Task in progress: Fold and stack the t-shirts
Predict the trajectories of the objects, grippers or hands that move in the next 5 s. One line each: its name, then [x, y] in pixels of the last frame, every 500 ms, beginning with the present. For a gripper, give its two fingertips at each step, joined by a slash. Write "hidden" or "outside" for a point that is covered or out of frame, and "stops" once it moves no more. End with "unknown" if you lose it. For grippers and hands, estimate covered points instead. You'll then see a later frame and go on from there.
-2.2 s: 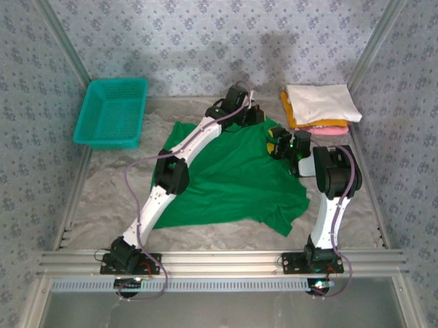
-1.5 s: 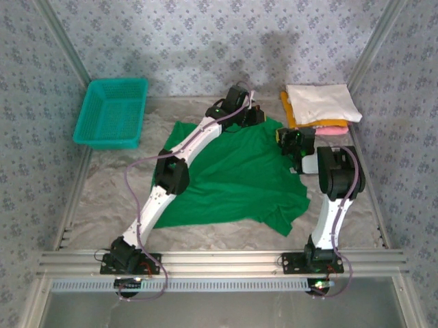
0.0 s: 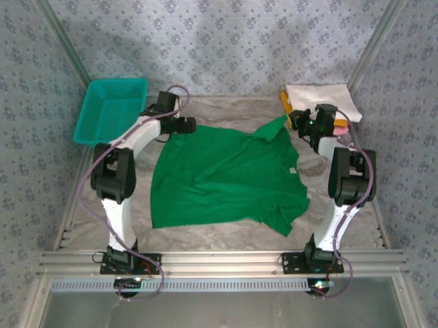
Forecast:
green t-shirt: [229, 177] [229, 177] [229, 176] [230, 171] [229, 159] [229, 157] [234, 174] [229, 176] [223, 171] stops
robot's left gripper: [172, 128]/[191, 127] [176, 121]/[185, 121] [177, 124]/[183, 124] [170, 121]/[170, 121] [155, 108]/[155, 108] [127, 109]/[127, 109] [110, 146]/[111, 146] [140, 108]/[140, 108] [155, 120]/[155, 120] [141, 92]/[154, 93] [159, 106]/[174, 108]
robot's right gripper: [288, 115]/[288, 115] [286, 115]/[287, 115] [291, 113]/[291, 113] [299, 106]/[299, 107] [319, 96]/[319, 96] [345, 106]/[346, 106] [344, 121]/[344, 121] [335, 81]/[335, 82] [290, 101]/[290, 101] [272, 57]/[275, 64] [274, 75]/[278, 79]

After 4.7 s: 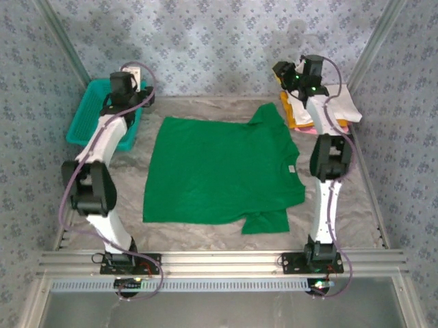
robot's left gripper: [133, 90]/[149, 91] [179, 135]/[191, 138] [174, 160]/[186, 161] [168, 161]/[179, 160] [168, 161]/[178, 160] [167, 161]/[177, 160] [148, 147]/[164, 143] [135, 210]/[151, 199] [142, 213]/[156, 201] stops
robot's right gripper: [272, 67]/[275, 74] [266, 98]/[270, 102] [258, 108]/[264, 113] [253, 117]/[260, 123] [248, 107]/[254, 113] [246, 91]/[251, 96] [281, 134]/[289, 138] [287, 216]/[295, 223] [278, 222]/[286, 229] [280, 219]/[290, 228] [282, 223]/[291, 231]

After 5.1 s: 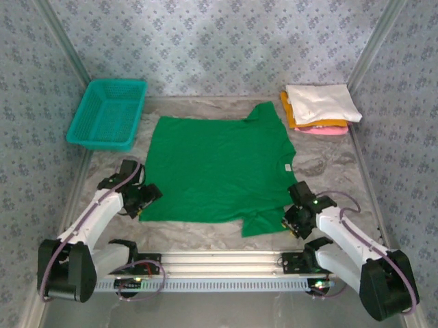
green t-shirt: [220, 169] [221, 170] [221, 170] [220, 169] [220, 169] [220, 169] [220, 167] [220, 162] [220, 159] stops
robot's left gripper: [141, 210]/[157, 198] [142, 211]/[157, 198] [135, 213]/[151, 199] [140, 223]/[153, 210] [139, 220]/[148, 210] [142, 222]/[149, 216] [140, 213]/[140, 213] [143, 199]/[143, 199] [146, 184]/[146, 184] [145, 184]/[145, 184] [145, 178]/[145, 178]
robot's right gripper: [285, 226]/[291, 232] [289, 229]/[290, 230] [293, 215]/[293, 215] [289, 205]/[289, 205] [288, 203]/[288, 203] [288, 202]/[289, 202] [295, 200]/[295, 201] [294, 188]/[295, 188] [292, 179]/[292, 179] [290, 168]/[291, 168] [289, 163]/[289, 164]

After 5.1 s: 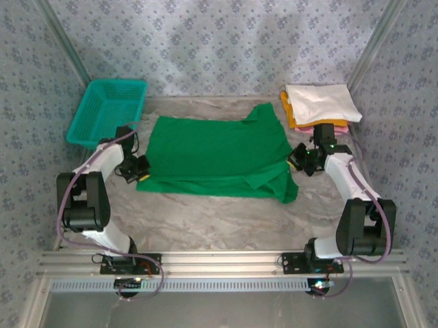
robot's left gripper: [145, 177]/[145, 177] [146, 173]/[146, 173] [136, 162]/[149, 155] [151, 160]/[161, 156] [159, 176]/[166, 173] stops
robot's right gripper: [289, 162]/[289, 162] [289, 155]/[289, 156] [287, 127]/[291, 132] [266, 154]/[270, 157] [258, 175]/[265, 181] [255, 171]/[262, 178] [254, 164]/[258, 168] [256, 167]/[261, 173] [255, 163]/[255, 164] [251, 154]/[252, 154] [243, 141]/[251, 147]

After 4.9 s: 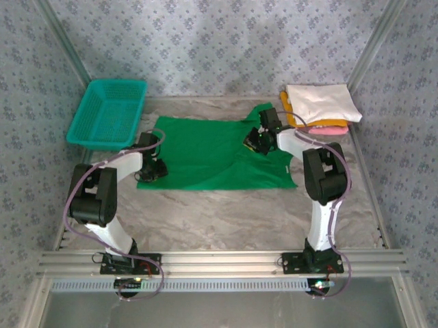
robot's left gripper: [157, 177]/[163, 175] [157, 177]/[163, 174] [152, 177]/[156, 175] [142, 165]/[153, 160] [148, 166]/[159, 164] [144, 166]/[156, 164] [150, 165]/[152, 164] [149, 161]/[149, 161] [147, 153]/[147, 153] stops
robot's right gripper: [245, 144]/[248, 146] [245, 140]/[252, 145] [263, 174]/[264, 174] [267, 171]/[269, 172] [265, 163]/[267, 165] [265, 164]/[268, 166] [266, 164]/[269, 166] [268, 166]/[271, 168] [272, 167]/[275, 169] [248, 142]/[254, 143] [259, 142]/[269, 145]

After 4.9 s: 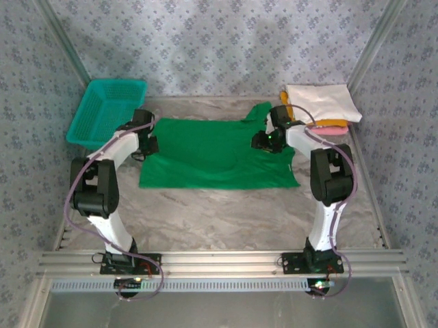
green t-shirt: [221, 152] [221, 152] [221, 151] [221, 150] [221, 150] [221, 150] [221, 150] [221, 157] [223, 172] stops
robot's left gripper: [147, 151]/[147, 151] [147, 151]/[147, 151] [147, 152]/[147, 152] [146, 152]/[146, 152] [144, 153]/[144, 153] [135, 147]/[150, 144] [162, 175]/[162, 175] [162, 182]/[162, 182] [155, 184]/[159, 182] [150, 137]/[161, 133] [148, 138]/[160, 134]
robot's right gripper: [254, 146]/[263, 148] [265, 140]/[275, 142] [268, 144]/[270, 145] [272, 141]/[273, 141] [274, 134]/[274, 135] [271, 127]/[279, 130] [252, 173]/[252, 173] [258, 184]/[259, 184] [272, 182]/[272, 182] [260, 125]/[262, 126] [269, 125]/[271, 126]

